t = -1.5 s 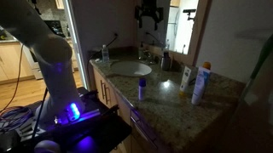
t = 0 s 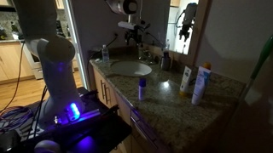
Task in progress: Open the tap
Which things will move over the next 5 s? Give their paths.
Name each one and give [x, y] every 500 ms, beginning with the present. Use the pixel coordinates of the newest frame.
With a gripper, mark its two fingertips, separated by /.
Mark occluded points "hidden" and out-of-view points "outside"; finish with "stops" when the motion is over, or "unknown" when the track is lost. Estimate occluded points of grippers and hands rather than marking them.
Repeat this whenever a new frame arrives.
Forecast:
gripper: [137, 48]/[128, 45] [138, 50]/[130, 48] [144, 54]/[138, 52] [148, 51]/[143, 48] [149, 53]/[143, 50] [148, 53]/[144, 51] [145, 51]/[144, 50] [146, 52]/[143, 50] [147, 55]/[141, 51] [146, 57]/[143, 54] [146, 54]/[144, 53]

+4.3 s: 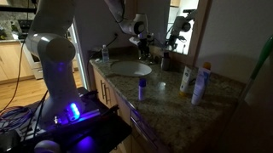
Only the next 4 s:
gripper: [146, 57]/[142, 54] [146, 55]/[144, 53] [146, 54]/[144, 53] [147, 52]/[146, 51] [147, 51]/[145, 50] [146, 50]/[144, 50] [145, 50]/[143, 49] [145, 48]/[143, 47] [138, 28]/[133, 27]

